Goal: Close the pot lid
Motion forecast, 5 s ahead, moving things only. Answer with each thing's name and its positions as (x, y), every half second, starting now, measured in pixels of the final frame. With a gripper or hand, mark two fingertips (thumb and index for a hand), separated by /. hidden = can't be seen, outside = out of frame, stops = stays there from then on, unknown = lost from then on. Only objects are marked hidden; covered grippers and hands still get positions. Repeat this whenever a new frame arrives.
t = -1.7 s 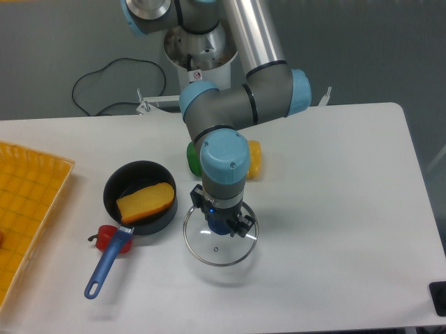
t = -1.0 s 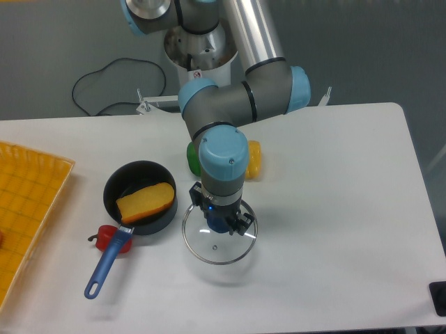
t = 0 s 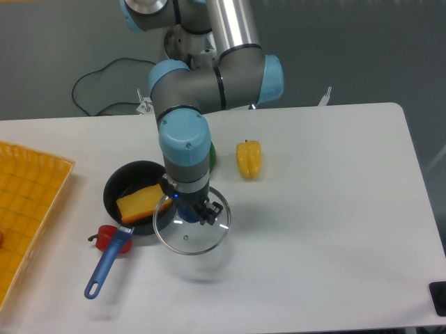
glass pot lid with blue knob: (192, 220) (188, 215) (187, 214) (187, 214) (186, 212) (181, 209) (178, 208) (175, 208) (168, 204) (155, 199) (148, 193)
gripper: (201, 220)/(182, 207) (197, 214)/(178, 201) (197, 213)/(178, 200) (198, 213)/(178, 200) (196, 211)/(177, 198) (190, 209)/(171, 196) (191, 209)/(172, 196) (187, 209)/(169, 196) (176, 206)/(158, 193) (162, 201)/(145, 186) (153, 196)/(137, 181)

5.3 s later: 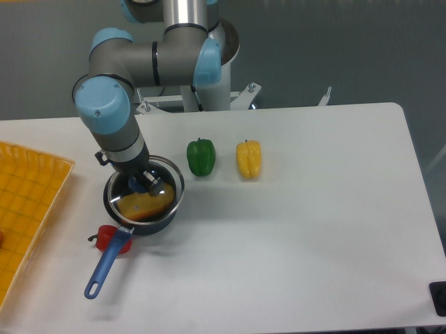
gripper: (152, 190)/(136, 176) (149, 192)/(133, 179) (148, 192)/(132, 178) (145, 192)/(130, 179) stops

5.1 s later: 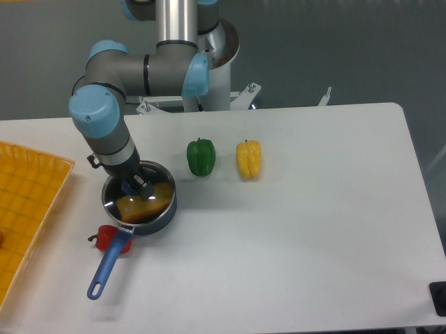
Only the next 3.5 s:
glass pot lid with blue knob: (139, 193) (139, 193) (139, 193) (139, 193) (140, 206) (147, 257) (156, 272) (161, 280)
human hand: outside outside outside (124, 302)/(132, 285) (123, 208)/(139, 182) (135, 244)/(144, 228) (132, 232)/(139, 215) (130, 225)/(136, 207)
gripper: (146, 196)/(126, 178) (147, 197)/(125, 177) (148, 197)/(122, 174) (168, 187)/(145, 158) (199, 155)/(181, 122) (221, 127)/(206, 93) (243, 101)/(232, 66) (248, 94)/(238, 60)

